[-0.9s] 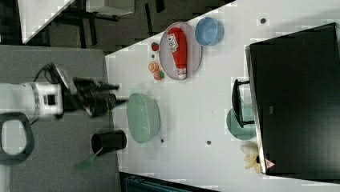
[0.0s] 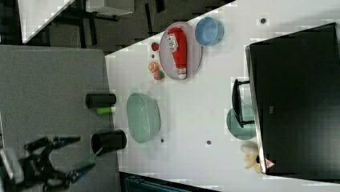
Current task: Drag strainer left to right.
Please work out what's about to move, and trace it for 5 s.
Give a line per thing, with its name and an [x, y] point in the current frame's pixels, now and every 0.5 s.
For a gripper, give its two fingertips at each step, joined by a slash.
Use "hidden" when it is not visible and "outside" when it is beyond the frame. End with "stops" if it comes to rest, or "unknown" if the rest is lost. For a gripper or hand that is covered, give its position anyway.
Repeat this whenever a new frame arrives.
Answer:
green oval strainer: [143, 118] [143, 118] [143, 118] [143, 118] [144, 117] [145, 117] [150, 117] [155, 117] [165, 114] [177, 111] [193, 109]
black robot gripper: [80, 138]/[95, 164] [102, 130]/[109, 152] [121, 120]/[123, 139] [132, 110]/[135, 128] [141, 109]/[144, 127] [149, 108]/[152, 127] [155, 107]/[157, 128] [160, 107]/[163, 128] [172, 104]/[174, 126] [186, 100]/[188, 124] [204, 96]/[206, 122]

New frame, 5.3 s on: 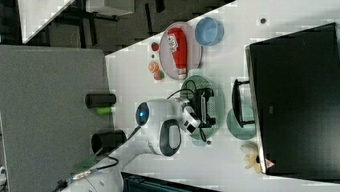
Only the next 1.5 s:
black robot gripper: [214, 94]/[216, 121] [217, 96]/[218, 122] [189, 98]/[193, 123] [166, 99]/[173, 124]

